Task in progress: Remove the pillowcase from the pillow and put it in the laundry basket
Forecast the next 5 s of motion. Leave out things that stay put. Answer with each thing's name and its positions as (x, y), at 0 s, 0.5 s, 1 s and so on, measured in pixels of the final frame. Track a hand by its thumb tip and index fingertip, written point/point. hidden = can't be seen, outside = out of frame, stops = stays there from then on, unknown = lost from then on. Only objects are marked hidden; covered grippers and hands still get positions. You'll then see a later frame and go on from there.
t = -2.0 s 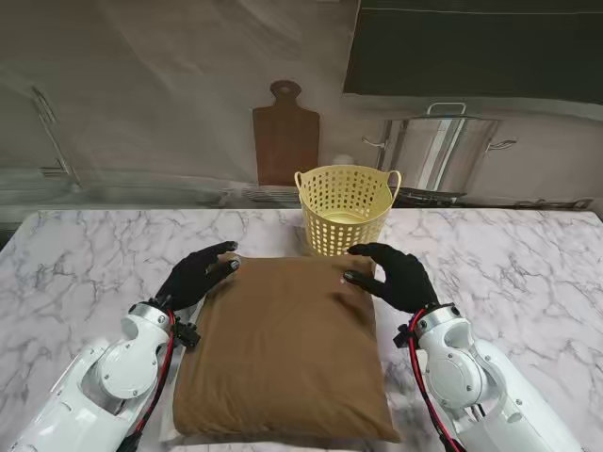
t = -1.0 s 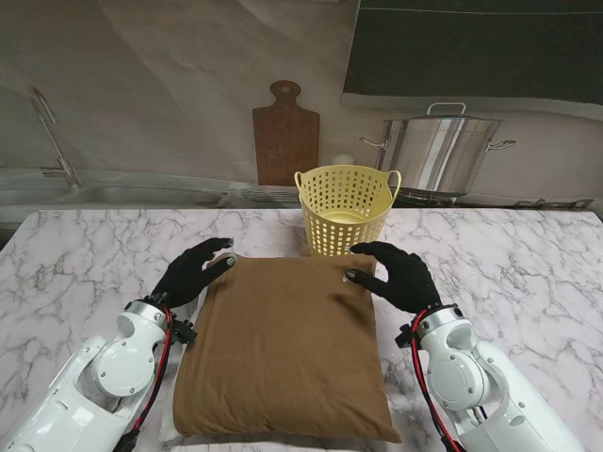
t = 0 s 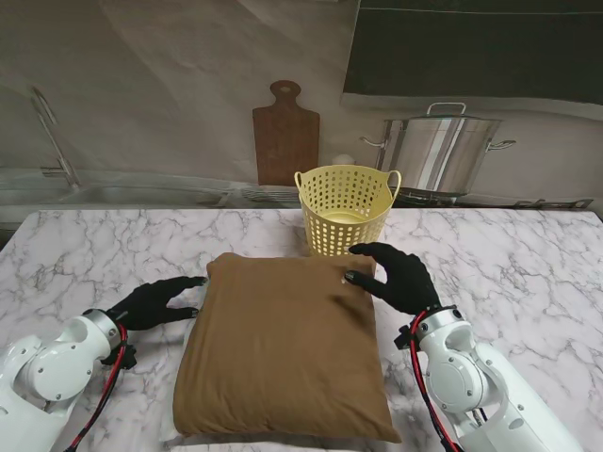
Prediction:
brown pillowcase: (285, 348) (286, 348) (294, 349) (305, 353) (311, 358) (312, 359) (314, 359) (319, 359) (321, 362) (319, 366) (317, 371)
white pillow: (279, 349) (280, 349) (286, 350) (296, 354) (301, 358) (302, 359) (304, 359) (306, 358) (305, 361) (305, 365) (303, 370)
left robot hand: (196, 313)/(205, 280) (204, 312)/(214, 278) (221, 306)/(230, 273) (236, 310)/(246, 275) (240, 323)/(250, 288) (243, 326)/(253, 291) (246, 326)/(257, 291) (261, 326)/(274, 290) (269, 336)/(283, 300) (263, 348)/(282, 311) (261, 358)/(284, 320)
right robot hand: (347, 275)/(350, 249) (343, 278)/(347, 250) (343, 278)/(346, 250) (341, 284)/(344, 252) (339, 299)/(341, 257) (351, 331)/(348, 277) (347, 332)/(340, 279) (342, 327)/(334, 277) (339, 323)/(333, 277) (336, 311)/(335, 270) (323, 303)/(319, 259)

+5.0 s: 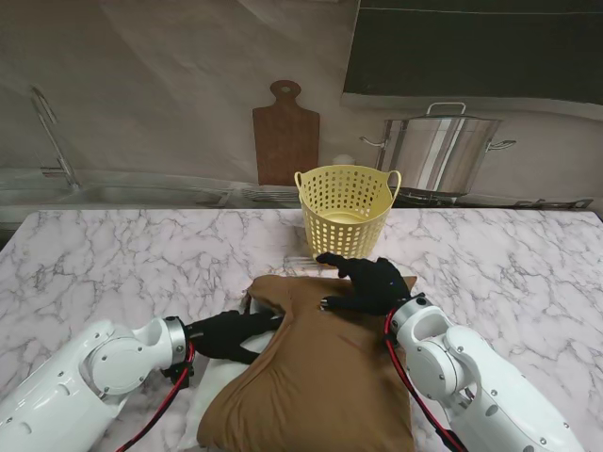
brown pillowcase: (318, 371) (316, 375) (311, 376) (310, 375) (320, 377) (321, 380) stops
white pillow: (303, 370) (301, 374) (299, 375) (298, 375) (308, 377) (309, 380) stops
left robot hand: (261, 358)/(284, 320) (258, 363)/(283, 327) (246, 362)/(268, 326) (238, 353)/(261, 318) (251, 359)/(276, 321) (250, 365)/(278, 326) (246, 368)/(274, 329) (252, 370)/(283, 341) (251, 371)/(283, 343) (248, 371)/(275, 343) (246, 371)/(277, 341)
right robot hand: (322, 303)/(318, 258) (351, 305)/(347, 287) (360, 302)/(354, 296) (354, 301)/(349, 293) (339, 305)/(335, 284) (324, 319)/(316, 275) (303, 316)/(307, 278) (320, 319)/(324, 288) (338, 321)/(325, 313) (352, 317)/(337, 288) (323, 302)/(305, 259)

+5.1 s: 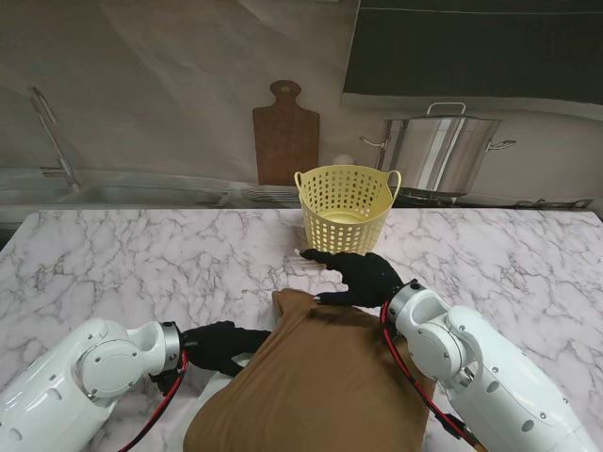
left robot hand: (245, 371)/(277, 340) (246, 372)/(277, 342) (248, 374)/(278, 347) (247, 374)/(278, 346) (246, 375)/(277, 344) (246, 375)/(277, 344) (245, 375)/(276, 344) (244, 376)/(275, 344) (240, 373)/(270, 339) (241, 356)/(269, 320) (257, 328)/(281, 296)
right robot hand: (317, 299)/(298, 252) (325, 303)/(294, 280) (320, 312)/(318, 288) (330, 310)/(315, 297) (320, 310)/(303, 281) (312, 305)/(292, 278) (301, 300)/(306, 277) (308, 297)/(321, 275) (342, 303)/(329, 277) (324, 308)/(319, 279) (318, 310)/(311, 281)

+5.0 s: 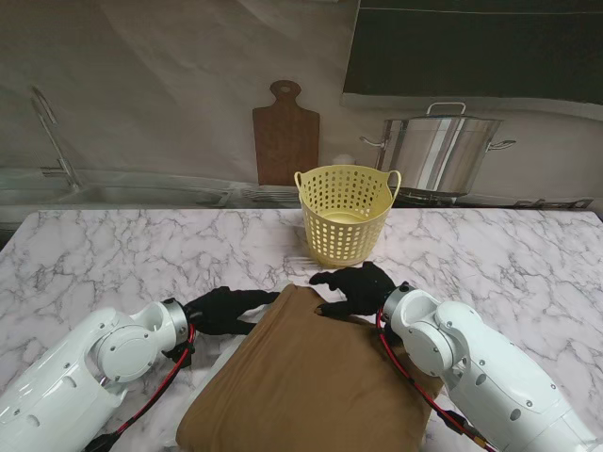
white pillow: (304, 380) (304, 380) (304, 380) (302, 380) (299, 379) (296, 379) (295, 379) (294, 376) (293, 373) (294, 371) (295, 377)
left robot hand: (257, 328)/(281, 296) (269, 314)/(291, 278) (276, 304)/(297, 269) (283, 296)/(303, 263) (282, 297)/(305, 266) (283, 297)/(310, 269) (282, 301)/(312, 278) (279, 300)/(309, 277) (277, 295)/(307, 271) (280, 302)/(315, 277) (269, 316)/(304, 295)
right robot hand: (318, 310)/(311, 281) (324, 310)/(320, 277) (334, 316)/(334, 277) (332, 334)/(326, 300) (322, 335)/(312, 308) (313, 328)/(305, 304) (320, 320)/(314, 289) (329, 331)/(323, 297) (336, 349)/(330, 315) (334, 342)/(330, 310) (337, 346)/(331, 289)

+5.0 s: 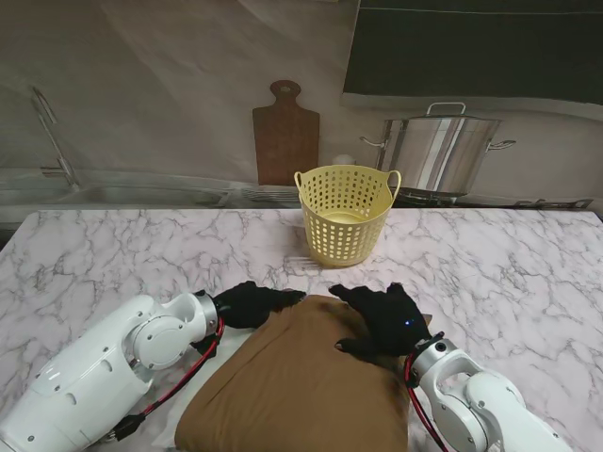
brown pillowcase: (309, 379) (314, 380) (315, 380) (314, 381) (321, 382) (335, 382) (337, 377) (335, 371) (333, 366) (338, 367) (348, 375)
white pillow: (295, 377) (301, 379) (301, 379) (302, 379) (305, 380) (315, 380) (316, 373) (315, 367) (314, 363) (316, 363) (321, 367)
left robot hand: (269, 316)/(304, 295) (262, 321)/(297, 299) (263, 314)/(300, 289) (265, 312)/(304, 287) (269, 313)/(305, 288) (284, 317)/(305, 285) (273, 298)/(278, 276) (274, 303)/(286, 277) (276, 311)/(298, 280) (269, 338)/(303, 309) (270, 356)/(304, 327)
right robot hand: (337, 346)/(331, 289) (359, 327)/(354, 315) (356, 331)/(351, 316) (345, 326)/(348, 292) (318, 373)/(315, 325) (343, 357)/(346, 333) (341, 348)/(342, 329) (338, 342)/(338, 323) (335, 338)/(334, 318) (348, 334)/(347, 316) (385, 340)/(383, 325)

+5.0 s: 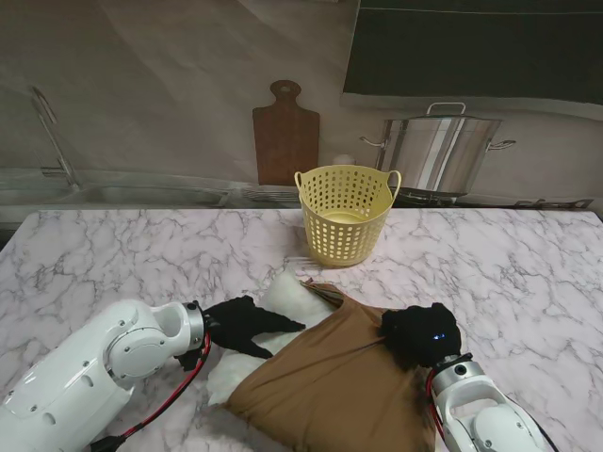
brown pillowcase: (348, 375) (348, 376) (347, 377) (345, 378) (346, 379) (356, 379) (359, 380) (357, 379) (356, 377) (356, 374) (358, 372)
left robot hand: (270, 356)/(304, 327) (269, 358)/(301, 328) (276, 356)/(308, 328) (284, 354)/(314, 328) (289, 349)/(317, 327) (301, 354)/(332, 329) (290, 350)/(315, 324) (260, 347)/(285, 318) (235, 362)/(271, 319) (246, 376)/(285, 325) (269, 363)/(294, 341)
right robot hand: (385, 340)/(383, 325) (386, 345)/(382, 333) (368, 345)/(363, 321) (349, 346)/(344, 308) (337, 379)/(329, 324) (370, 376)/(364, 359) (377, 373)/(369, 358) (372, 365)/(363, 351) (370, 357)/(360, 343) (370, 352)/(360, 339) (367, 349)/(356, 335)

